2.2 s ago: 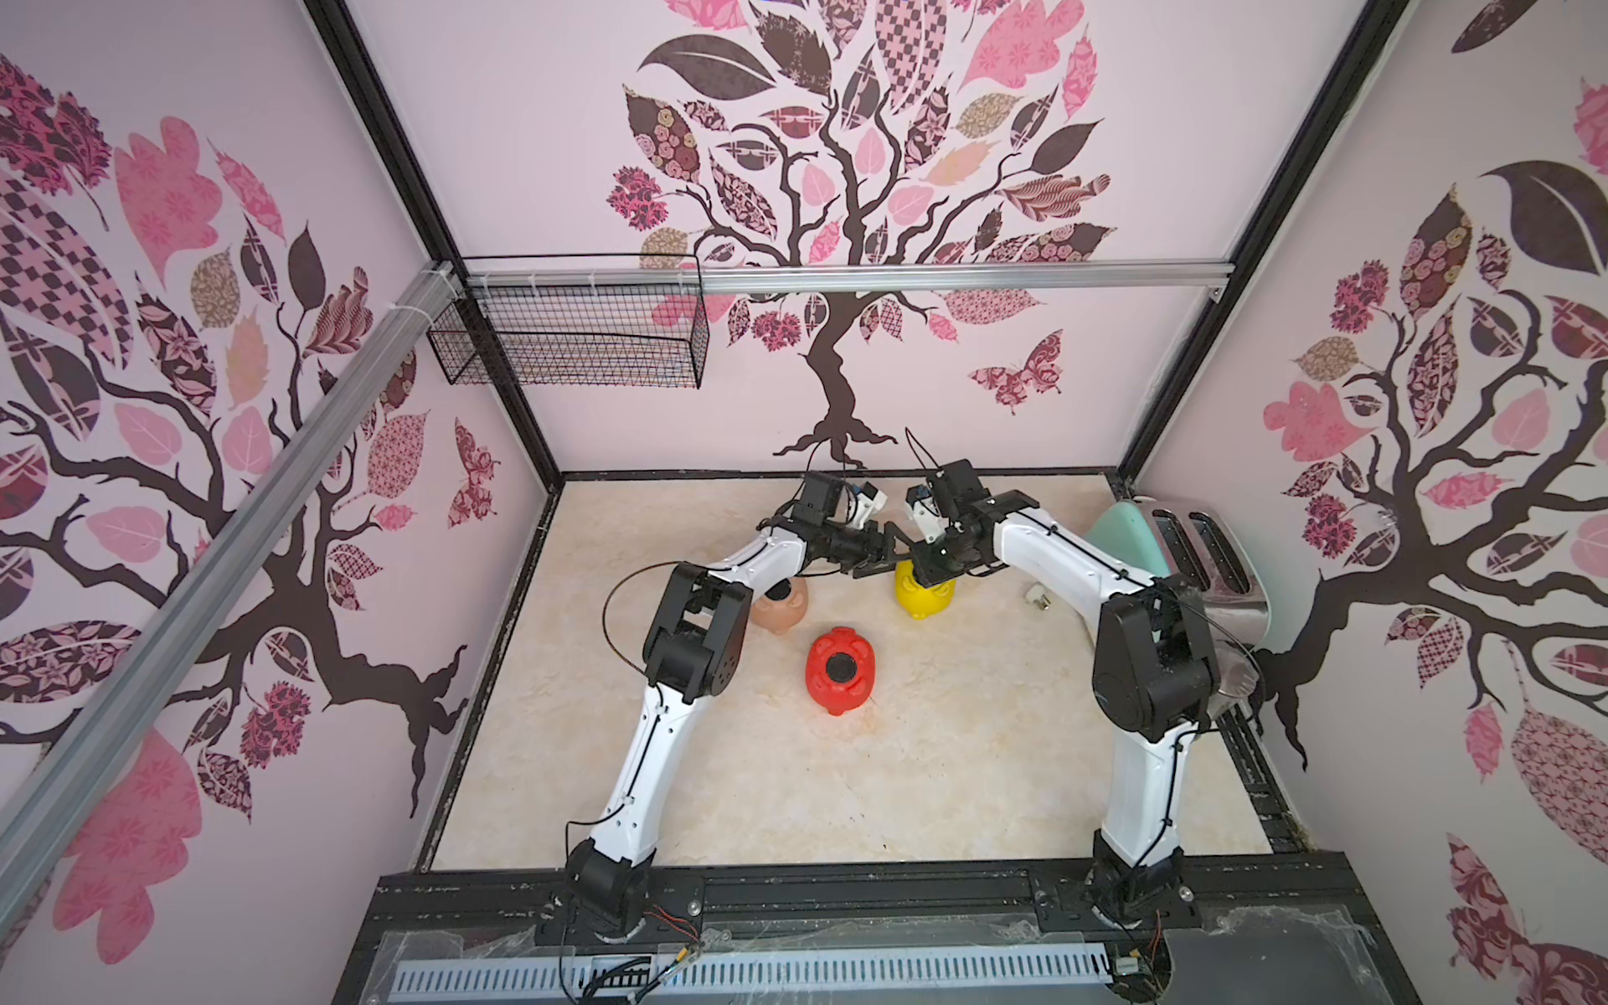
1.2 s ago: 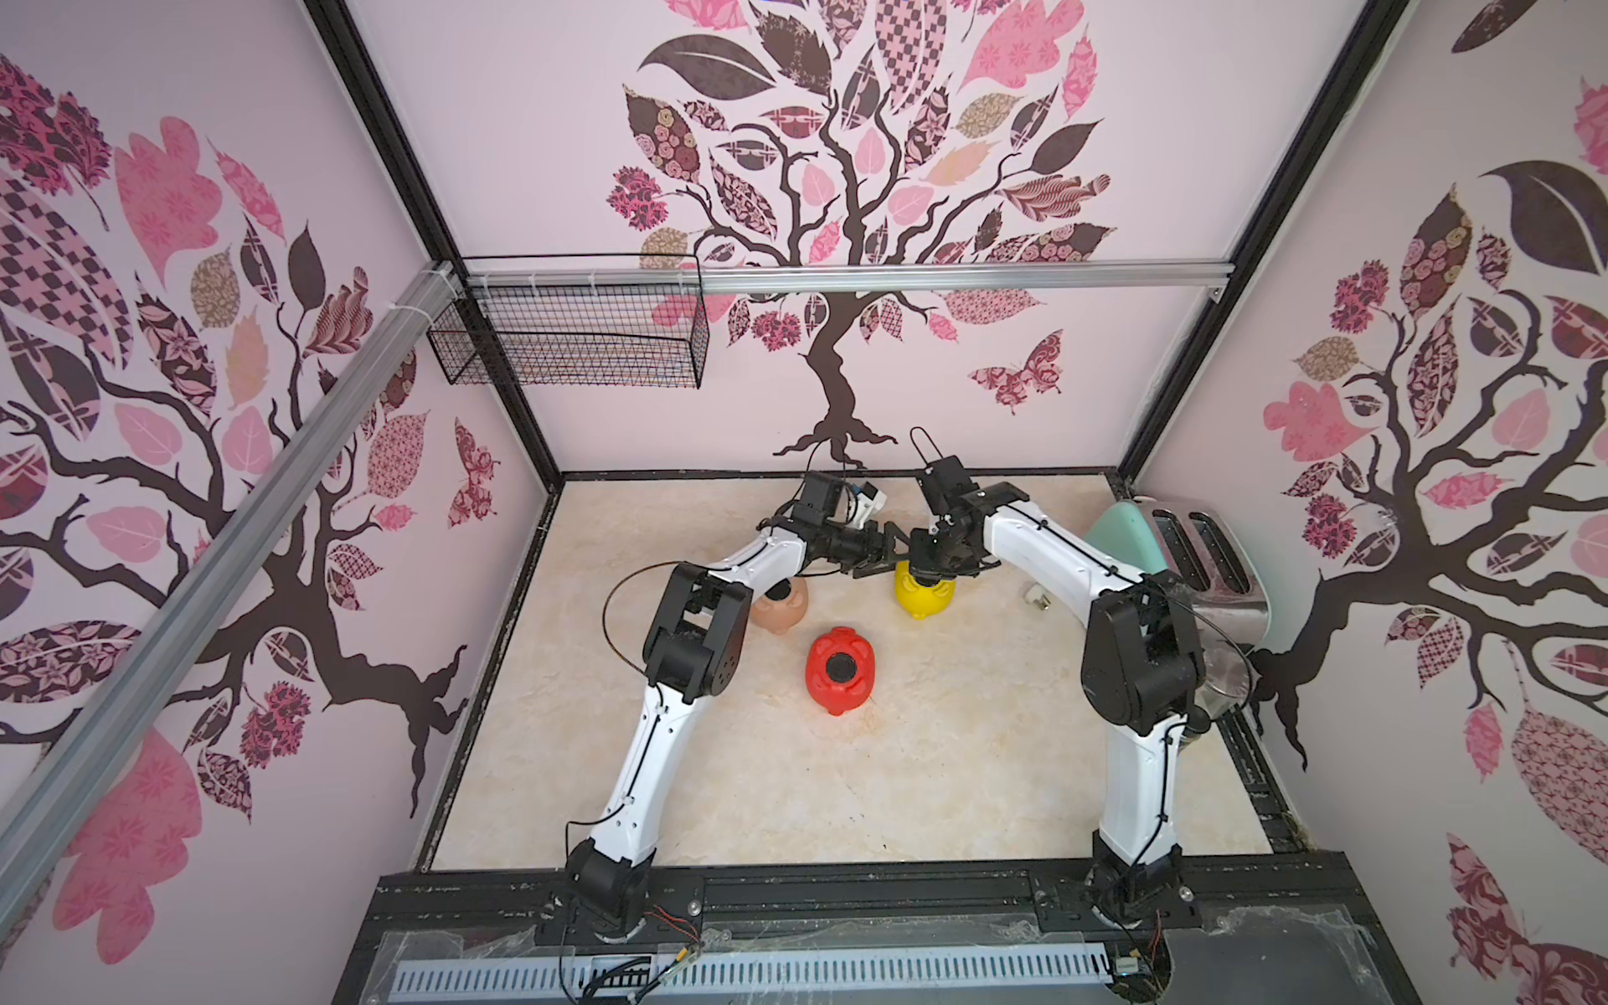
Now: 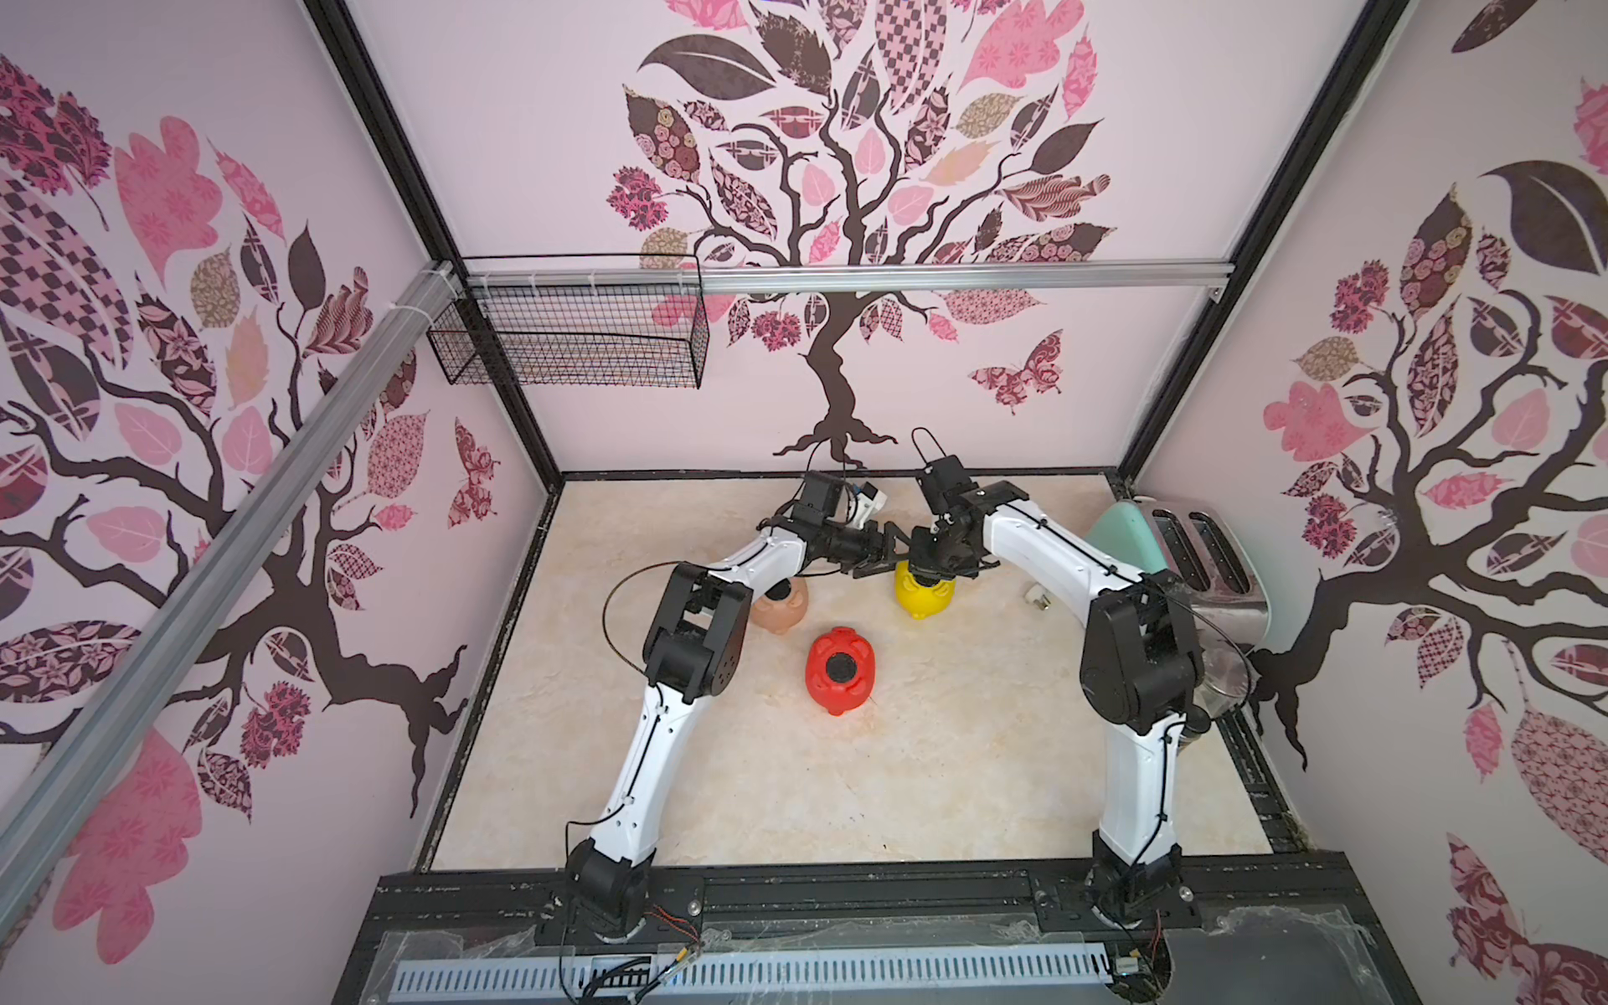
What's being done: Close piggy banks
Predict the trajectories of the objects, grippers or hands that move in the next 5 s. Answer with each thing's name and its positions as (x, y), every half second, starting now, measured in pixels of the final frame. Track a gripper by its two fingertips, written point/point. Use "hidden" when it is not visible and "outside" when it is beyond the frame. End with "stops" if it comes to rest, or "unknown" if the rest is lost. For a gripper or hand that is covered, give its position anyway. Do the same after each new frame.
robot's right gripper: (927, 570)/(928, 571) (927, 570)/(928, 571) (927, 570)/(928, 571) (926, 570)/(929, 570) (929, 563)/(934, 564) (929, 563)/(936, 565) (938, 543)/(947, 544) (961, 544)/(973, 544) (972, 585)/(990, 582) (974, 615)/(995, 610) (976, 615)/(999, 609)

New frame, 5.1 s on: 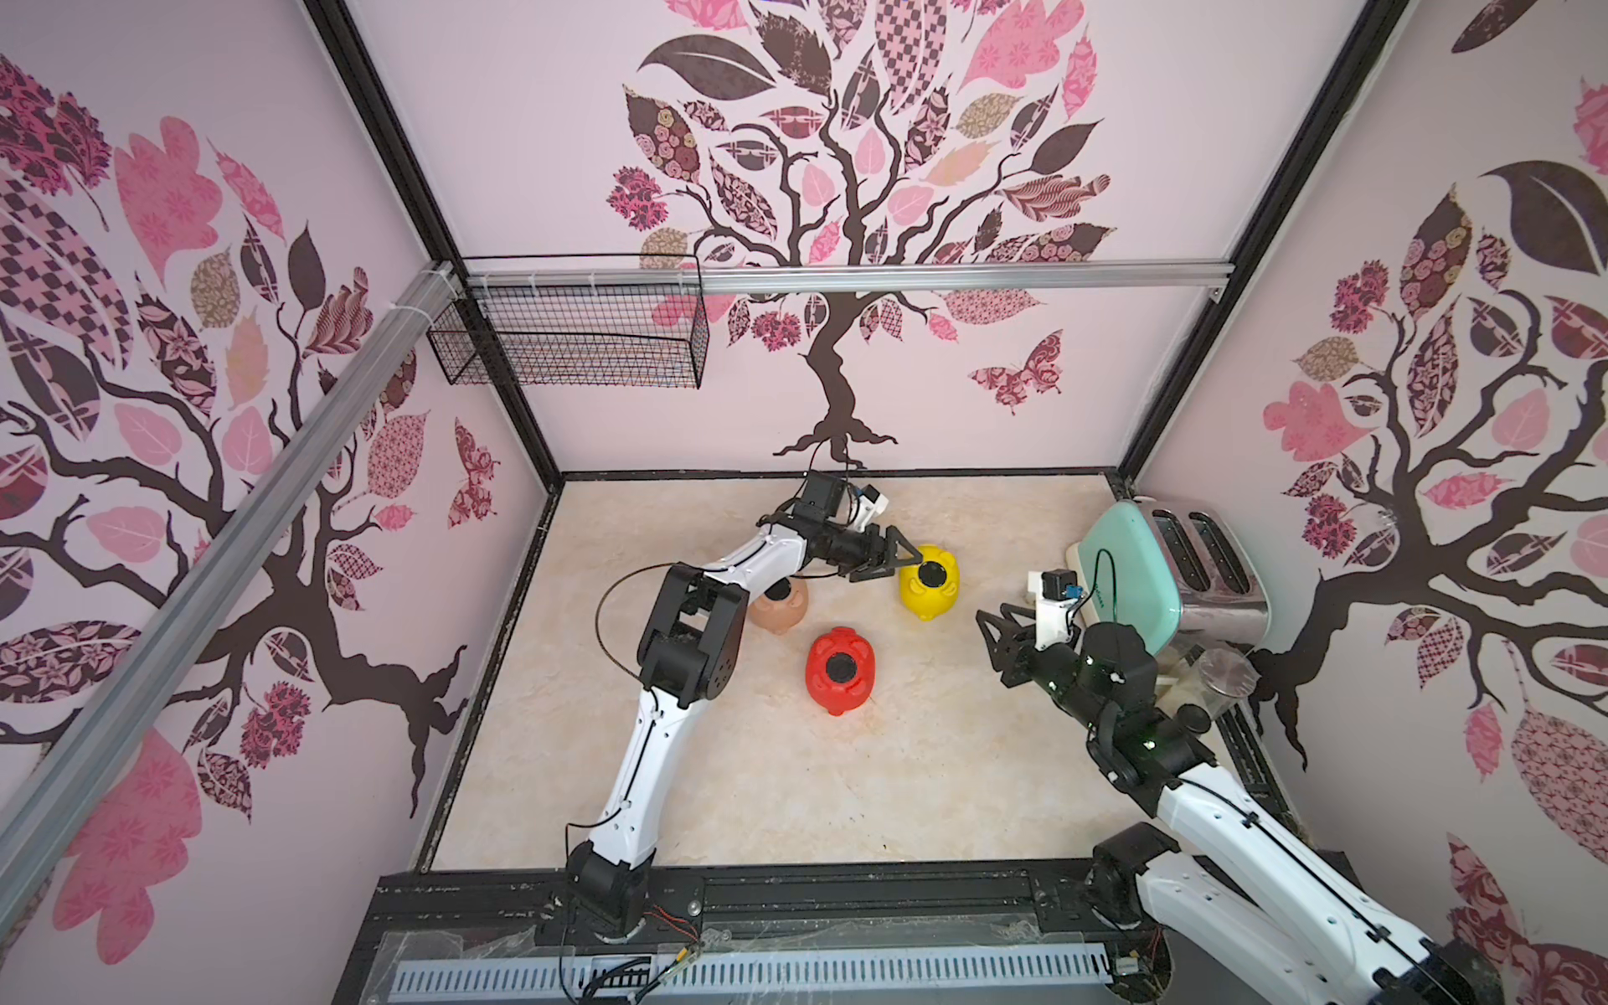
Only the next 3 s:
robot's left gripper: (892, 567)/(919, 556) (891, 562)/(918, 551) (838, 516)/(872, 517) (666, 591)/(727, 580) (600, 643)/(669, 627) (580, 655)/(643, 638) (600, 619)/(658, 606)
robot's right gripper: (976, 615)/(999, 609) (975, 615)/(999, 609) (976, 616)/(1000, 609) (992, 608)/(1051, 606) (1022, 632)/(1089, 636) (1029, 645)/(1094, 649) (1025, 618)/(1085, 623)

